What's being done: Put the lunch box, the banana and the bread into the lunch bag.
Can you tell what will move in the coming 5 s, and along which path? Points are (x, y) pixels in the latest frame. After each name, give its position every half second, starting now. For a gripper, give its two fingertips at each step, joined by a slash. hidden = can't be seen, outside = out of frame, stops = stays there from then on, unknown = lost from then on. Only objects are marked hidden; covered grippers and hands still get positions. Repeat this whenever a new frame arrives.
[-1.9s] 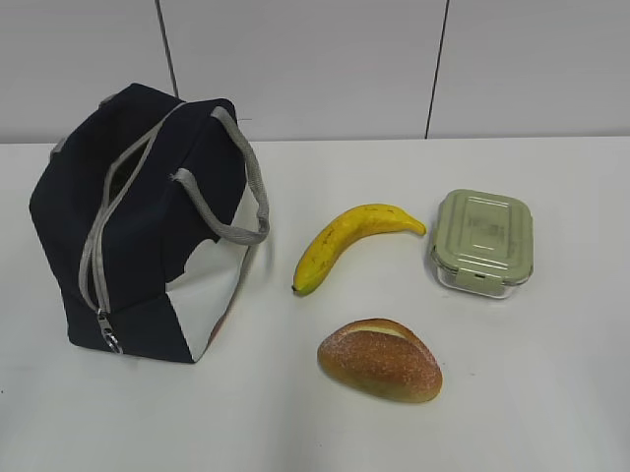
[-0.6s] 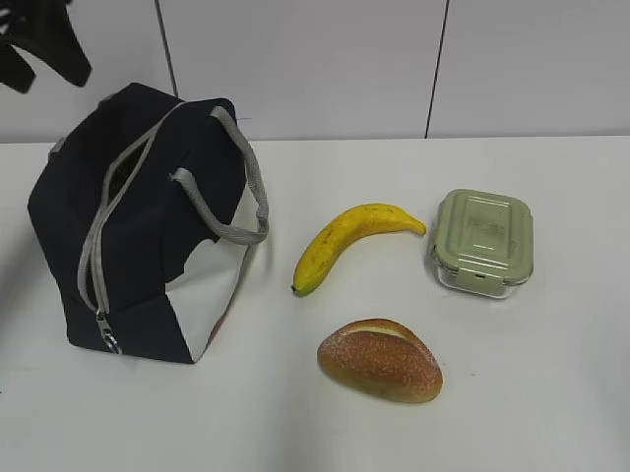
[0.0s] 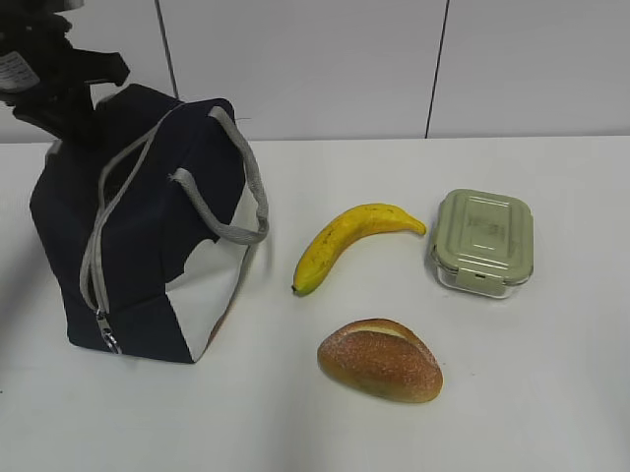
navy lunch bag: (147, 226) (149, 226) (149, 226) (149, 226) (149, 226) (149, 226) (149, 226) (149, 226) (149, 226) (151, 225) (169, 217)
green-lidded lunch box: (481, 243) (481, 243) (481, 243) (481, 243) (481, 243) (481, 243) (481, 243) (480, 242) (479, 242) (473, 239) (474, 186)
robot's left gripper: (96, 146)/(100, 146) (104, 146)/(104, 146) (106, 145)/(106, 145) (107, 145)/(107, 145) (107, 145)/(107, 145) (107, 145)/(107, 145) (107, 145)/(107, 145) (107, 145)/(107, 145) (107, 144)/(107, 144) (107, 144)/(107, 144) (136, 131)/(136, 131)
robot's right gripper: outside outside outside outside outside (535, 207)/(588, 219) (535, 228)/(577, 243) (522, 232)/(549, 253) (499, 244)/(518, 265) (493, 244)/(506, 263) (497, 184)/(511, 204)

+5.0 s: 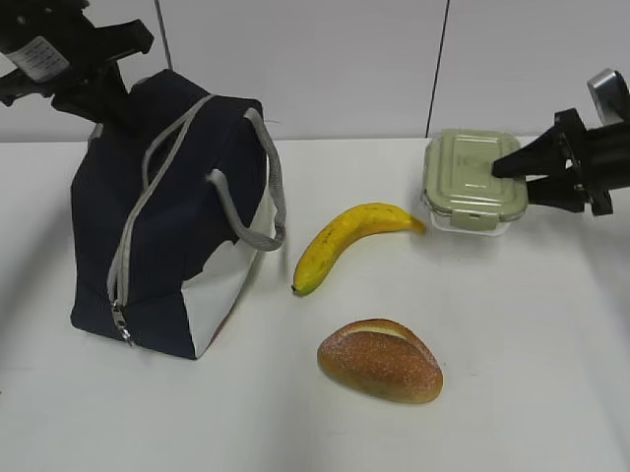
navy lunch bag: (170, 216) (181, 215) (191, 213) (193, 212) (192, 213) (188, 214) (178, 215) (163, 216) stops
green-lidded lunch box: (474, 182) (376, 167) (278, 152) (237, 161) (216, 181) (204, 218) (205, 231) hidden hidden hidden hidden
robot's left gripper: (139, 130)/(139, 130) (166, 116)/(166, 116) (171, 113)/(171, 113) (173, 115)/(173, 115) (170, 117)/(170, 117) (161, 123)/(161, 123) (135, 133)/(135, 133) (109, 134)/(109, 134) stops
robot's right gripper: (495, 178)/(508, 198) (393, 78)/(409, 106) (283, 110)/(308, 134) (277, 137)/(306, 156) (208, 168)/(244, 182) (187, 191)/(230, 205) (242, 133)/(288, 143) (350, 152)/(399, 155) (337, 191)/(382, 207) (319, 214)/(359, 232) (314, 235)/(347, 252)

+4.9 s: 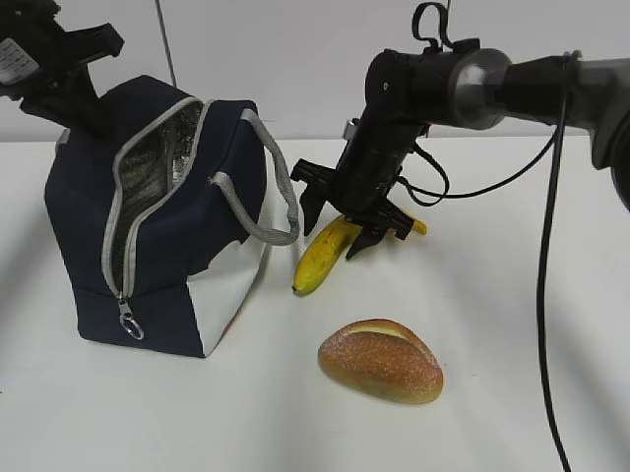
yellow banana: (349, 238) (350, 218) (365, 136) (265, 54) (178, 67) (171, 139) (174, 164) hidden hidden hidden hidden
robot's right gripper: (313, 231)/(350, 250) (319, 238)/(342, 248) (345, 154)/(370, 154) (248, 24)/(275, 38) (153, 32)/(186, 50) (143, 93)/(197, 118) (164, 101)/(221, 117) (247, 91)/(300, 83) (339, 201)/(389, 179) (400, 354)/(426, 308) (383, 362)/(394, 312)

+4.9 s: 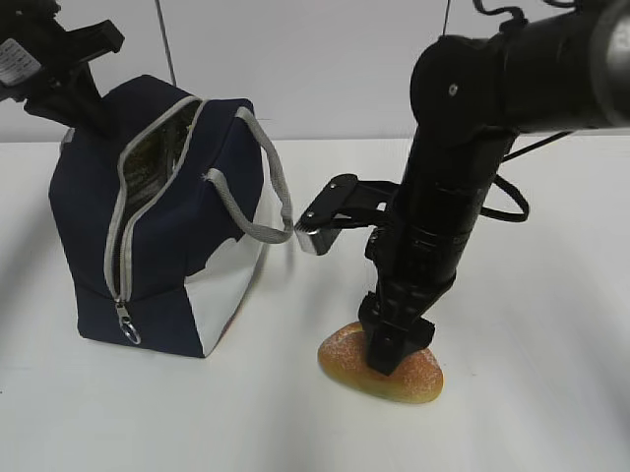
navy lunch bag: (162, 216) (162, 216) (162, 216) (162, 216) (162, 216) (162, 216) (162, 216) (163, 216) (164, 216) (172, 213) (212, 202)
yellow banana: hidden hidden hidden hidden hidden hidden (190, 165) (186, 166) (183, 167) (187, 166) (223, 162)
brown bread roll: (380, 361) (378, 369) (370, 330) (325, 196) (246, 129) (171, 146) (164, 189) (160, 198) (156, 207) (153, 214) hidden
robot's left gripper: (113, 134)/(113, 134) (113, 134)/(113, 134) (113, 134)/(113, 134) (113, 134)/(113, 134) (113, 134)/(113, 134) (113, 135)/(113, 135) (114, 134)/(114, 134) (114, 134)/(114, 134) (116, 133)/(116, 133) (116, 133)/(116, 133) (141, 118)/(141, 118)
robot's right gripper: (383, 363)/(395, 313) (378, 384)/(386, 338) (376, 356)/(382, 327) (343, 179)/(359, 154) (239, 107)/(267, 96) (169, 123)/(205, 131) (152, 128)/(213, 145) (162, 114)/(216, 129) (237, 128)/(288, 136) (227, 159)/(257, 169) (259, 126)/(260, 126)

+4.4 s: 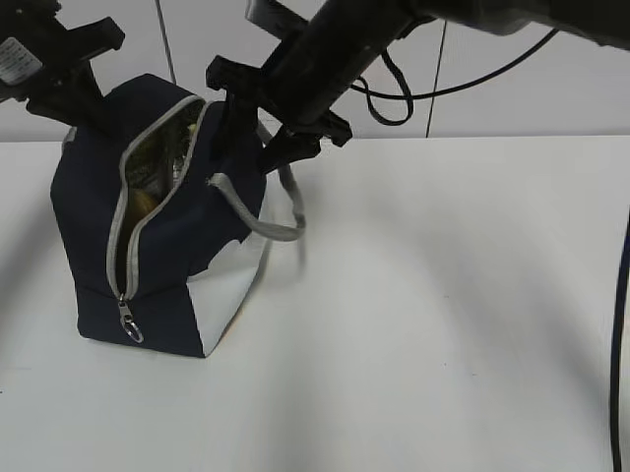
navy lunch bag: (164, 215) (204, 204) (243, 193) (283, 182) (289, 184) (294, 185) stops
yellow banana: (180, 167) (216, 163) (251, 158) (287, 154) (297, 153) (300, 175) (303, 189) stops
robot's left gripper: (116, 133)/(116, 133) (129, 127)/(129, 127) (200, 91)/(200, 91) (239, 109)/(239, 109) (249, 117)/(249, 117) (231, 131)/(255, 108) (140, 105)/(172, 82) (78, 31)/(113, 9) (72, 16)/(108, 4) stops
robot's right gripper: (223, 153)/(261, 165) (250, 146)/(251, 147) (294, 72)/(295, 72) (332, 109)/(333, 109) (347, 122)/(348, 122) (327, 123)/(365, 113) (325, 55)/(373, 46) (350, 74)/(402, 57) (368, 98)/(420, 79) (362, 89)/(414, 71) (305, 112)/(350, 89)

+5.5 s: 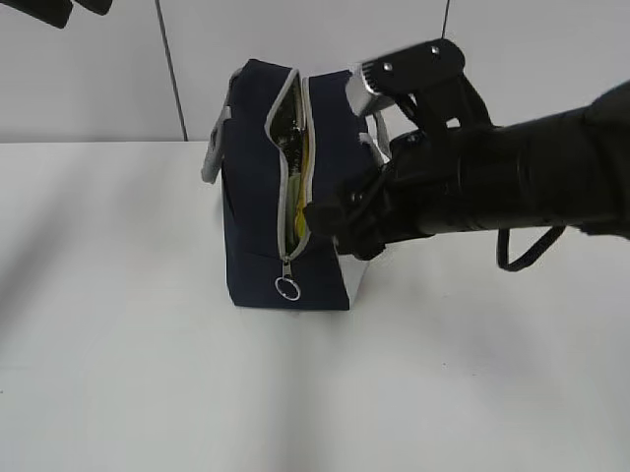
robot's left gripper: (72, 16)/(106, 4) (72, 16)/(106, 4) (72, 16)/(106, 4) (72, 16)/(106, 5) (74, 16)/(107, 5) (75, 17)/(108, 6) (76, 18)/(108, 7) (80, 24)/(112, 14) (84, 31)/(116, 21) stops
robot's right gripper: (311, 224)/(352, 194) (279, 248)/(319, 210) (295, 361)/(321, 319) (358, 295)/(394, 262) (323, 307)/(358, 275) (314, 318)/(339, 289) (296, 310)/(311, 291) (289, 300)/(297, 292) (289, 289)/(289, 289) (289, 287)/(289, 287) (294, 275)/(294, 275)

